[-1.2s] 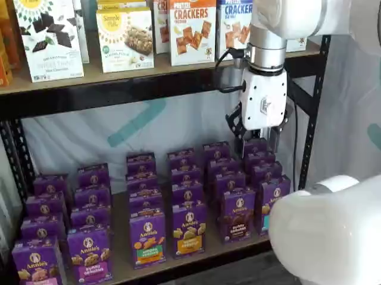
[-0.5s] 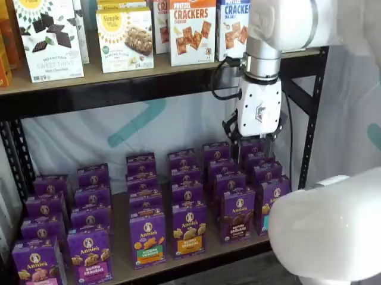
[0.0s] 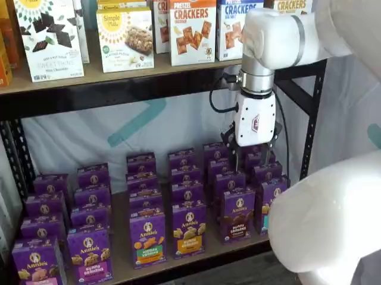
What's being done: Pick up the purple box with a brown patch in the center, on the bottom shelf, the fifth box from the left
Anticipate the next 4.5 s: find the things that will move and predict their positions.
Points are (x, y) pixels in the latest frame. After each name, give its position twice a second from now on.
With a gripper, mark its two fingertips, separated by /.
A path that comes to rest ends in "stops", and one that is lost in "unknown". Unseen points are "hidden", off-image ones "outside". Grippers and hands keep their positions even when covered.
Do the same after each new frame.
white robot gripper with black fingers: (236, 173)/(266, 167) (236, 182)/(264, 176) (234, 192)/(261, 186) (232, 197)/(259, 191) (231, 200)/(257, 194) (231, 201)/(255, 196) (230, 203)/(254, 197) (230, 200)/(252, 195) (229, 195)/(251, 191) (229, 192)/(250, 187)

